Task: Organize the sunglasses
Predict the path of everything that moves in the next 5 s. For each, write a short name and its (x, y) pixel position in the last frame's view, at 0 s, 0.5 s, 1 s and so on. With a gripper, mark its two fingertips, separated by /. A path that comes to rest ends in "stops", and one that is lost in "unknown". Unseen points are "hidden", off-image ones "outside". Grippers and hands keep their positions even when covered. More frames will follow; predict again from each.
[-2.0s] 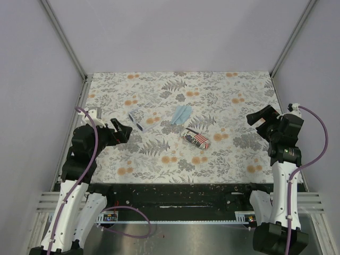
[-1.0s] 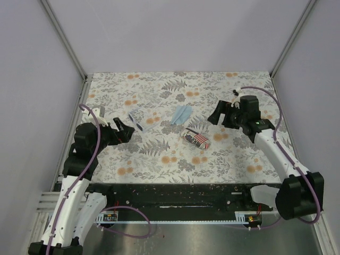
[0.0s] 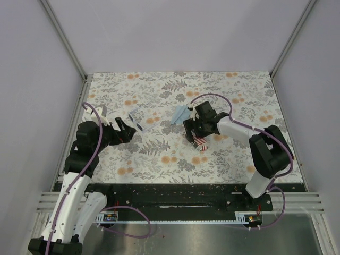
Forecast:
flag-print glasses case: (197, 141) (197, 140) (196, 140) (178, 138) (175, 137) stops
robot's left gripper: (119, 131)/(135, 129) (119, 133)/(135, 131) (119, 133)/(135, 131) (120, 134)/(135, 131) (126, 141)/(142, 137) (147, 137)/(164, 134) (162, 137)/(178, 129) (137, 137)/(151, 126) (122, 139)/(136, 130) (124, 142)/(138, 133) (124, 142)/(139, 134)
robot's right gripper: (188, 140)/(201, 134) (188, 140)/(201, 135) (188, 139)/(199, 135) (172, 135)/(182, 134) (167, 133)/(182, 135) (198, 120)/(212, 126) (208, 122)/(224, 127) (188, 130)/(204, 129) (170, 136)/(184, 131) (169, 140)/(183, 134) (170, 139)/(180, 134)

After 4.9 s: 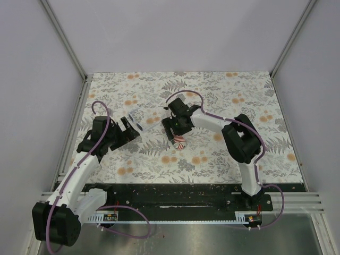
flag-print glasses case: (175, 137) (175, 128) (176, 107) (177, 104) (178, 104) (178, 104) (178, 103) (178, 107) (176, 107) stops
robot's left gripper: (124, 142)/(138, 134) (129, 141)/(143, 134) (149, 125)/(156, 121) (163, 117)/(169, 111) (174, 110)/(178, 104) (176, 108)/(179, 102) (177, 107)/(180, 102) (172, 111)/(175, 109) (167, 112)/(172, 106) (168, 101)/(166, 96) (172, 100)/(171, 97)
robot's right gripper: (169, 139)/(181, 134) (169, 131)/(177, 132) (176, 103)/(175, 110) (177, 101)/(175, 108) (178, 102)/(175, 109) (178, 101)/(175, 108) (178, 100)/(175, 107) (175, 108)/(179, 111) (173, 105)/(174, 109) stops

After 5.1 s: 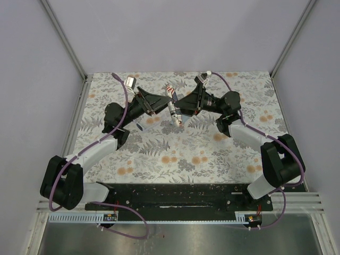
flag-print glasses case: (174, 105) (174, 106) (174, 107) (173, 112) (171, 124) (164, 129) (164, 136) (169, 138) stops
robot's left gripper: (172, 101)/(171, 97) (172, 101)/(172, 97) (173, 101)/(172, 98) (167, 108)/(172, 105) (164, 120)/(173, 117) (153, 123)/(165, 122) (155, 127)/(168, 131) (165, 130)/(180, 133) (144, 127)/(157, 125) (143, 136)/(154, 133) (148, 135)/(158, 133)
robot's right gripper: (174, 104)/(172, 109) (174, 104)/(171, 109) (173, 105)/(172, 110) (172, 111)/(178, 113) (172, 123)/(185, 124) (183, 131)/(197, 130) (194, 135)/(211, 135) (198, 134)/(215, 135) (193, 137)/(207, 138) (178, 122)/(189, 123) (179, 113)/(185, 115)

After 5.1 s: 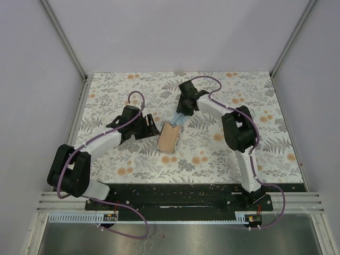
flag-print glasses case: (169, 138) (169, 138) (176, 140) (197, 140) (200, 140) stops
light blue cleaning cloth: (181, 115) (181, 115) (198, 111) (207, 116) (189, 128) (163, 144) (154, 151) stops
robot's left gripper: (149, 135)/(159, 133) (155, 139)/(163, 137) (168, 142)/(169, 141) (188, 141)/(192, 140) (161, 136)/(172, 133) (137, 139)/(149, 135) (135, 146)/(144, 142) (134, 147)/(142, 144) (136, 147)/(142, 144) (139, 141)/(144, 138) (142, 139)/(145, 137)
robot's right gripper: (178, 113)/(184, 114) (182, 114)/(182, 114) (200, 104)/(200, 104) (211, 109)/(211, 109) (195, 124)/(195, 124) (164, 132)/(177, 132) (174, 147)/(178, 146) (164, 156)/(170, 154) (163, 158)/(167, 156) (166, 157)/(166, 156) (166, 157)/(167, 157)

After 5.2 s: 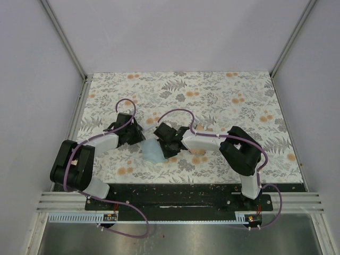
light blue cleaning cloth: (154, 151) (154, 151) (155, 151) (155, 152) (157, 154) (165, 152) (162, 149) stops
robot's left gripper: (140, 140)/(144, 138) (138, 143)/(143, 141) (147, 140)/(147, 140) (146, 143)/(146, 143) (157, 144)/(157, 144) (167, 138)/(167, 138) (152, 139)/(152, 139) (147, 141)/(147, 141) (147, 140)/(147, 140) (146, 136)/(146, 136) (148, 136)/(148, 136)
robot's right gripper: (166, 157)/(167, 157) (166, 157)/(167, 157) (166, 157)/(167, 157) (159, 151)/(163, 150) (167, 139)/(172, 138) (176, 140)/(181, 140) (171, 145)/(178, 144) (166, 140)/(174, 138) (165, 138)/(172, 136) (164, 139)/(169, 138) (166, 139)/(166, 139)

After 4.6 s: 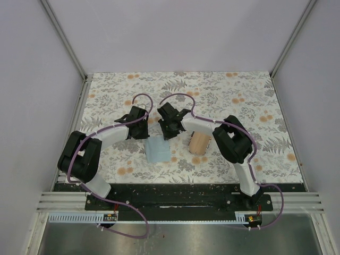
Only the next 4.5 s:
light blue cleaning cloth: (158, 149) (161, 148) (165, 147) (167, 147) (167, 149) (167, 151) stops
robot's left gripper: (146, 136)/(146, 136) (151, 136)/(151, 136) (157, 135)/(157, 135) (160, 135)/(160, 135) (158, 141)/(158, 141) (158, 144)/(158, 144) (158, 149)/(158, 149) (157, 154)/(160, 155) (158, 158)/(161, 158) (152, 153)/(157, 153)
robot's right gripper: (165, 139)/(167, 139) (170, 138)/(170, 138) (175, 134)/(175, 134) (177, 139)/(177, 139) (177, 144)/(177, 144) (174, 147)/(178, 146) (172, 147)/(177, 146) (169, 144)/(176, 143) stops

